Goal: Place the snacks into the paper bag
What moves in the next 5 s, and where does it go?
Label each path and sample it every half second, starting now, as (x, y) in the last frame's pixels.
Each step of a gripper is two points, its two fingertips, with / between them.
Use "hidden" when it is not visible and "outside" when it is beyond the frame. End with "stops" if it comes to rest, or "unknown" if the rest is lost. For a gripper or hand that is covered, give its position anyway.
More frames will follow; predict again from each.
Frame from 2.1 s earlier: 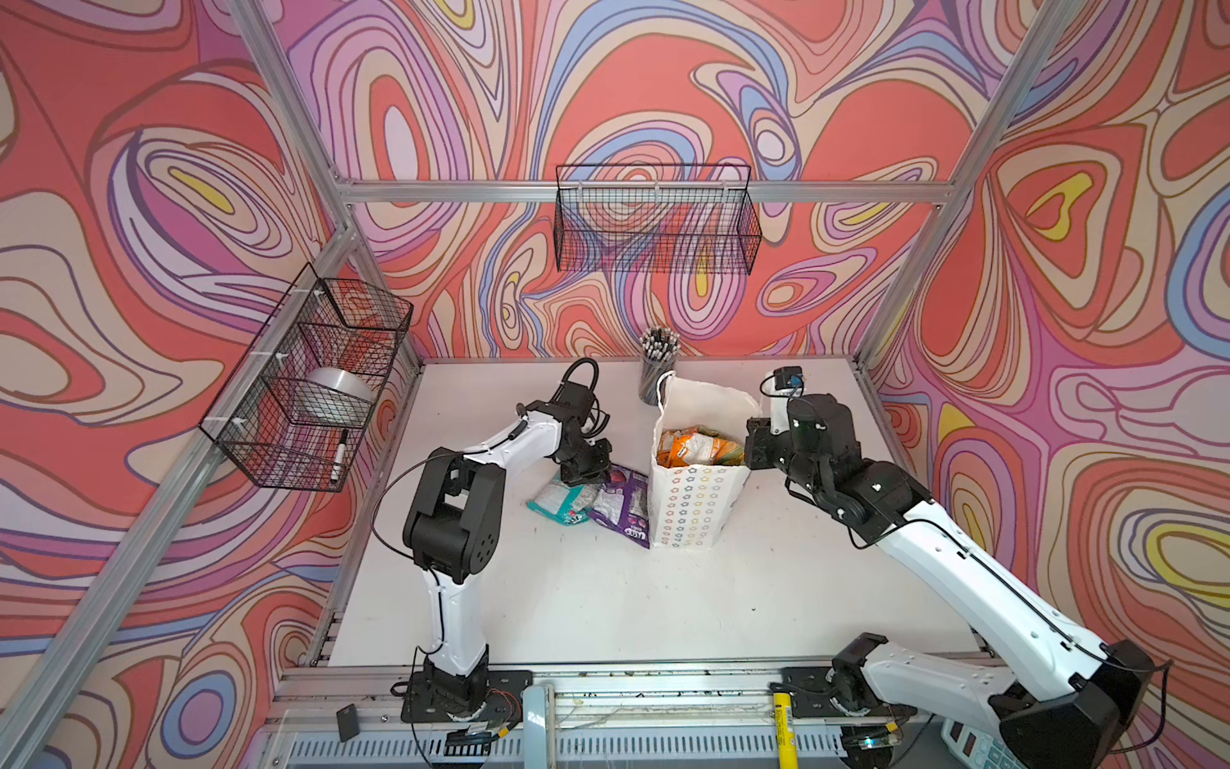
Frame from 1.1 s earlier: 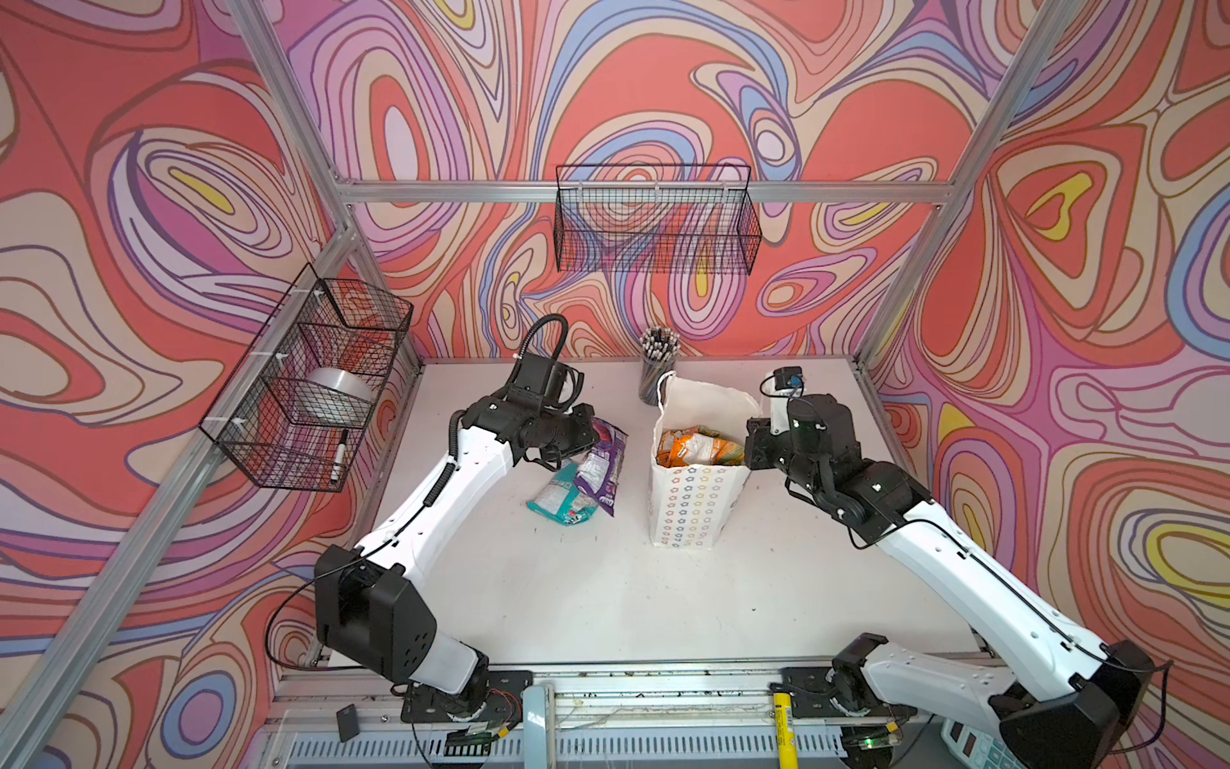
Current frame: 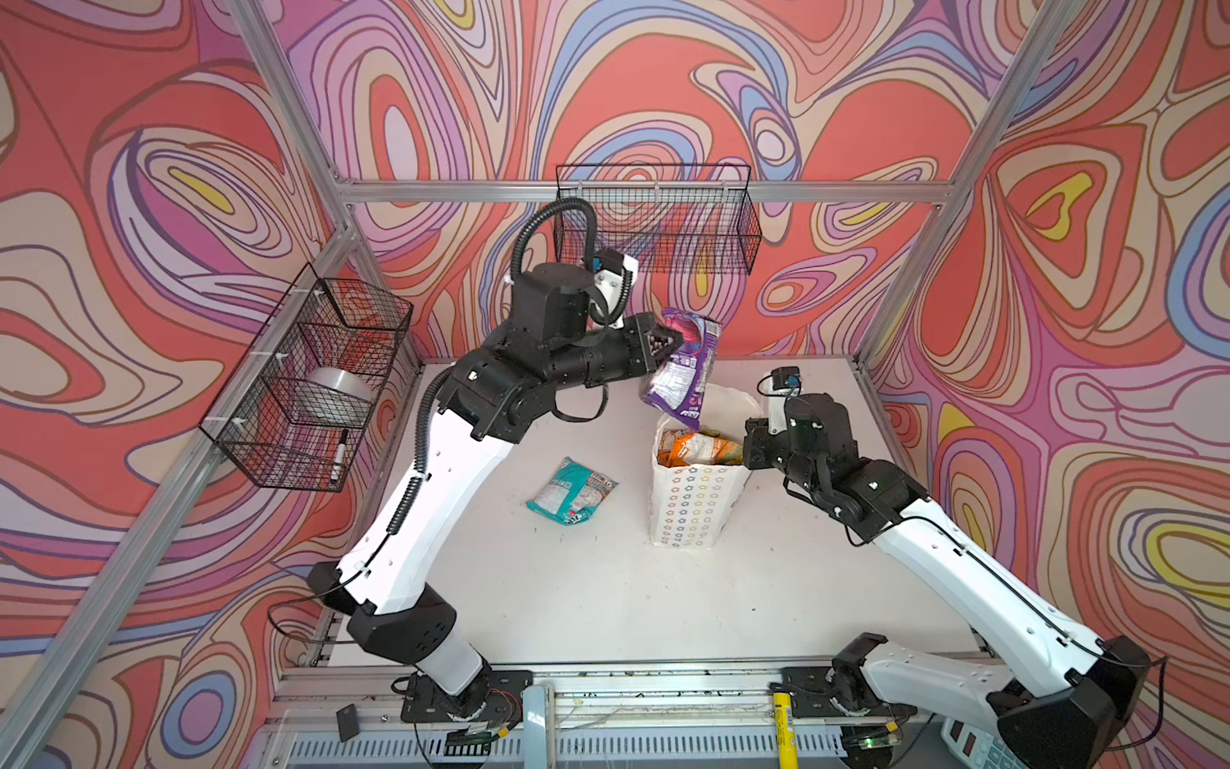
purple snack packet: (682, 367) (723, 381) (711, 404) (713, 432) (714, 444) (711, 447) (710, 449) (705, 449) (701, 448) (696, 447) (694, 440)
robot's left gripper: (682, 340)/(683, 340) (725, 355)/(726, 355) (715, 378)/(716, 378) (729, 414)/(729, 414) (711, 425)/(712, 425) (690, 426)/(691, 426) (668, 424)/(701, 430) (685, 402)/(739, 411) (662, 408)/(715, 417) (705, 388)/(755, 394) (698, 374)/(735, 364)
robot's right gripper: (747, 424)/(747, 424) (747, 424)/(747, 424) (747, 424)/(747, 424) (747, 424)/(747, 424) (747, 424)/(747, 424) (747, 424)/(747, 424) (747, 424)/(747, 424) (747, 426)/(747, 426) (744, 428)/(744, 428) (746, 413)/(746, 413) (749, 393)/(749, 393)

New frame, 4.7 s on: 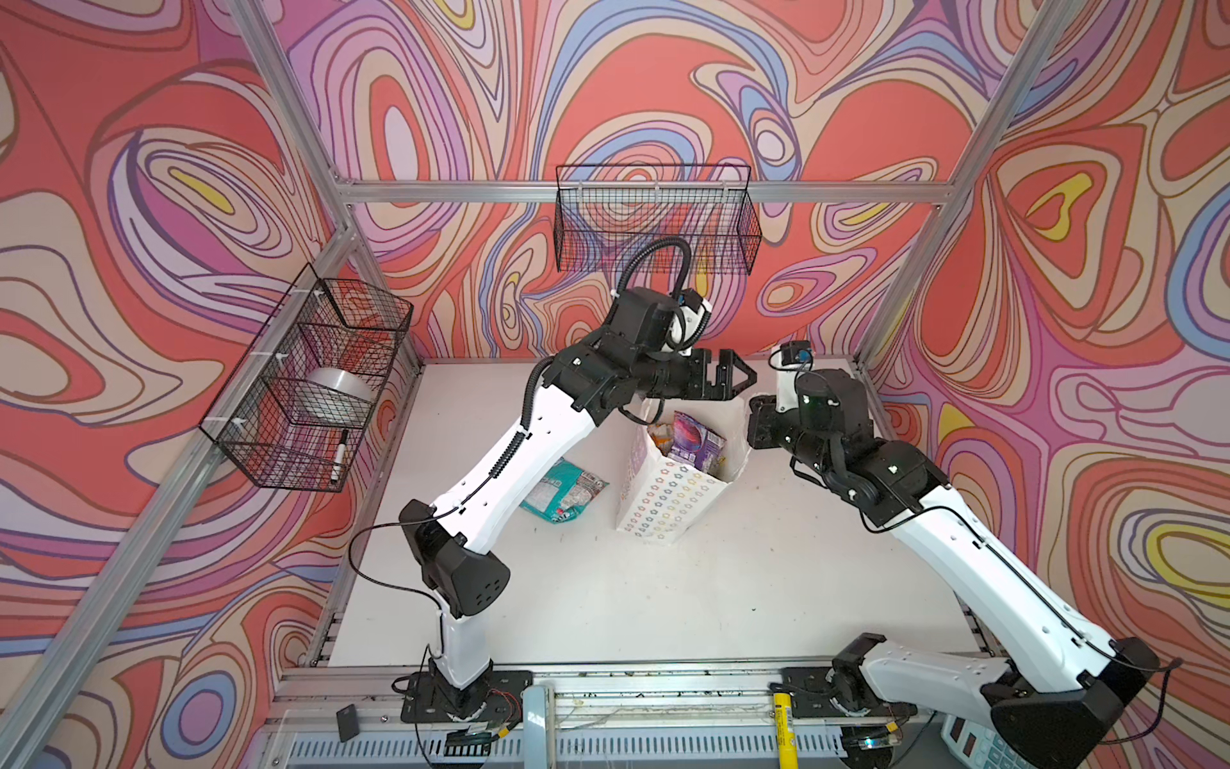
teal snack packet: (563, 490) (563, 490) (563, 490) (563, 490) (563, 490) (563, 490) (563, 490) (571, 488) (578, 479) (559, 445) (540, 411)
robot's left gripper: (707, 379)/(753, 377) (704, 373)/(731, 365) (678, 379)/(693, 369) (637, 378)/(663, 372) (533, 460)/(585, 448) (524, 517)/(568, 493) (533, 517)/(568, 487) (542, 515)/(566, 488) (556, 497)/(561, 490) (551, 491)/(554, 487) (519, 446)/(523, 442)
robot's right gripper: (751, 400)/(751, 400) (745, 391)/(745, 391) (744, 391)/(744, 391) (743, 390)/(743, 390) (740, 372)/(740, 372) stops

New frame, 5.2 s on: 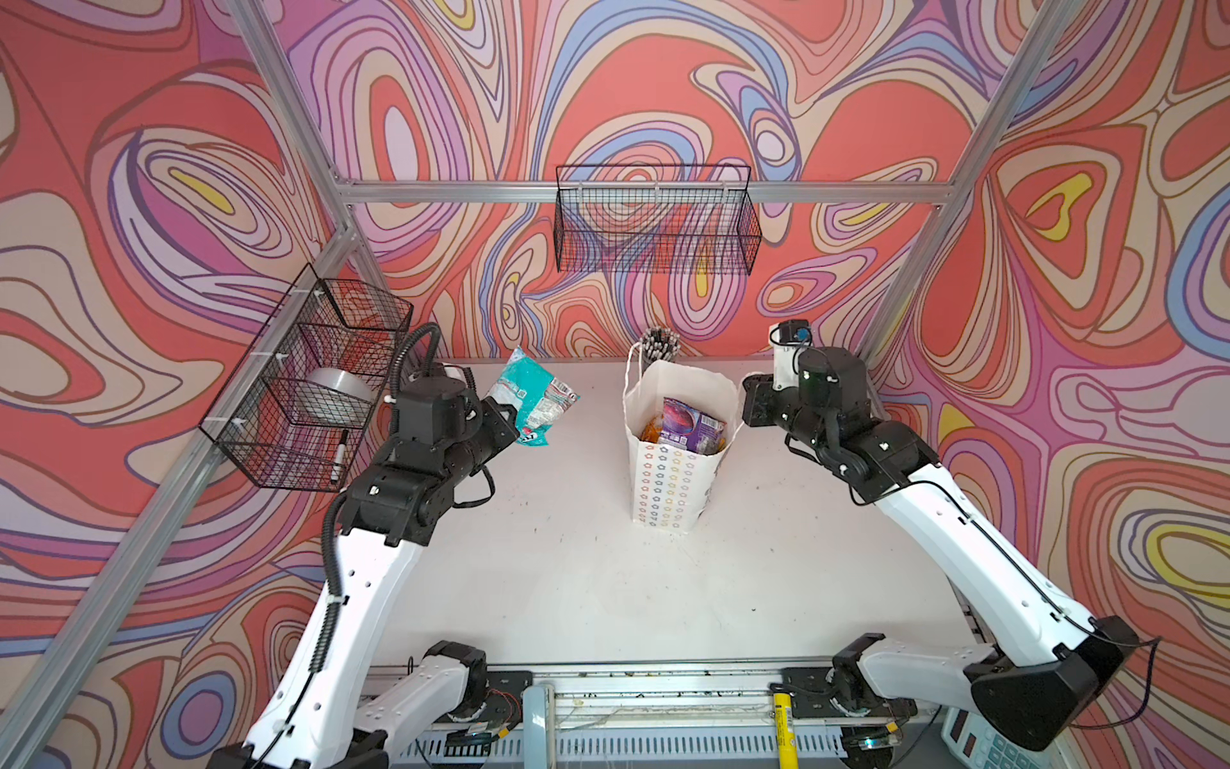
teal snack packet: (532, 398) (640, 368) (692, 369) (700, 394) (698, 419) (684, 423) (682, 425) (680, 427) (679, 427) (680, 425) (669, 428)
robot's left gripper: (508, 414)/(512, 411) (604, 379)/(610, 379) (683, 373)/(690, 375) (679, 385)/(686, 387) (686, 406)/(691, 409) (659, 413)/(664, 415) (643, 410)/(672, 422) (649, 375)/(692, 386) (604, 367)/(654, 374) (637, 366)/(641, 366) (655, 372)/(656, 371)
robot's right gripper: (745, 380)/(745, 380) (744, 380)/(744, 380) (744, 380)/(744, 380) (743, 380)/(743, 380) (743, 380)/(743, 380) (743, 380)/(743, 380) (743, 380)/(743, 380) (743, 380)/(743, 380) (743, 380)/(743, 380) (743, 380)/(743, 380) (721, 365)/(721, 365)

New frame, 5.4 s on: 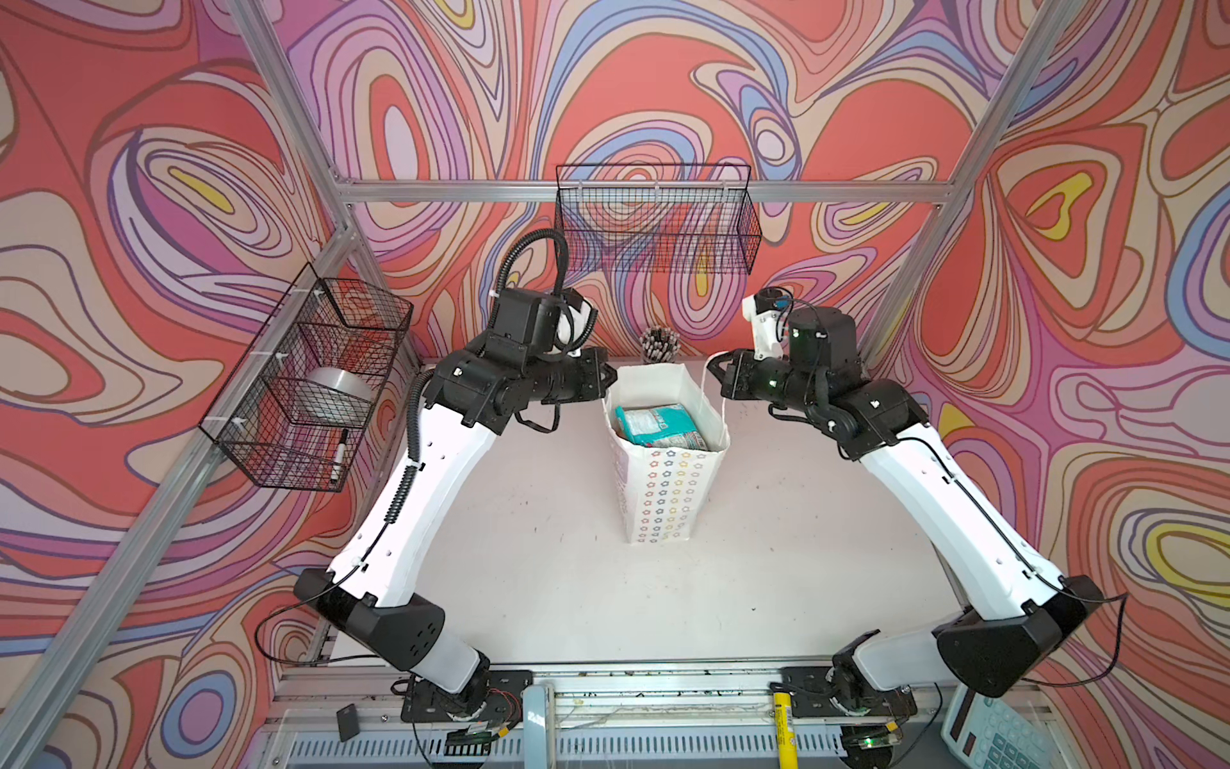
teal snack packet: (657, 431) (632, 442) stops
white dotted paper bag: (665, 450) (640, 461) stops
robot's left gripper: (614, 376)/(615, 376) (594, 382)/(594, 381) (593, 384)/(594, 384) (573, 389)/(603, 382) (560, 398)/(604, 389) (499, 434)/(549, 423) (462, 493)/(513, 473) (440, 499)/(488, 483) (446, 482)/(494, 470) (453, 460)/(500, 452) (457, 464)/(504, 457)
robot's right gripper: (708, 363)/(708, 363) (704, 378)/(704, 378) (704, 380)/(704, 380) (701, 370)/(717, 373) (701, 360)/(740, 367) (757, 368)/(805, 379) (757, 423)/(806, 434) (784, 438)/(828, 452) (791, 447)/(835, 458) (779, 440)/(824, 446) (770, 449)/(812, 449)

